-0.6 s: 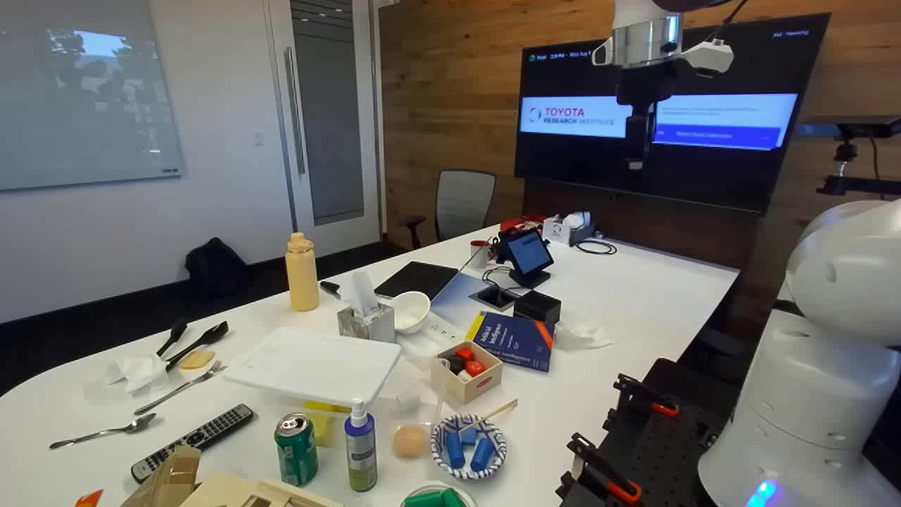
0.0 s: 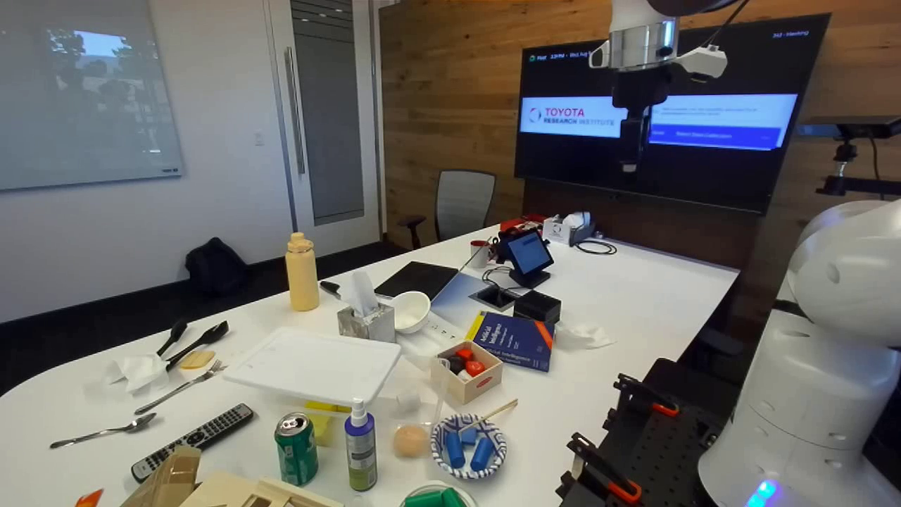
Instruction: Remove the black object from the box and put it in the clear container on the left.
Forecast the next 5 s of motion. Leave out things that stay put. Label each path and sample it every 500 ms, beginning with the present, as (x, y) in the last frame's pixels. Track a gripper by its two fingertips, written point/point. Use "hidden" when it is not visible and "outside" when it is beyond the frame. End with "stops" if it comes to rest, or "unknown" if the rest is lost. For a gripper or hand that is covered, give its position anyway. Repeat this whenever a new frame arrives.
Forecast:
black round object: (455, 363) (455, 363) (455, 363) (455, 363) (455, 363) (455, 363) (455, 363) (455, 363) (455, 363) (452, 361) (443, 341)
gripper: (634, 169)/(627, 185) (565, 242)/(549, 259) (525, 281)/(502, 296) (499, 305)/(475, 319) (491, 321)/(466, 334) (484, 338)/(458, 349) (479, 347)/(454, 358) (474, 352)/(452, 362) (462, 356)/(453, 359) (460, 355)/(454, 357) (451, 334)/(445, 336)

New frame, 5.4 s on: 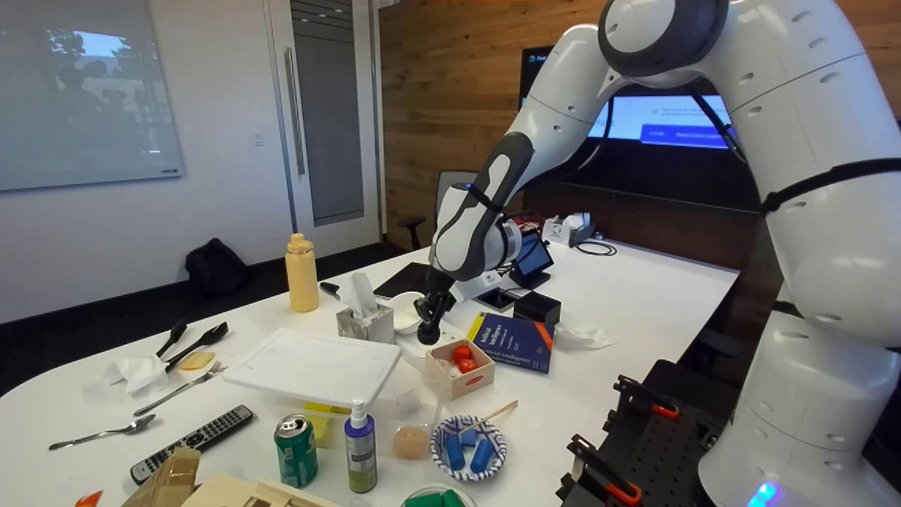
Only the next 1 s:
black round object: (428, 332) (408, 363) (407, 430)
gripper: (434, 324)/(428, 327) (416, 348)/(407, 353) (425, 337)/(403, 350)

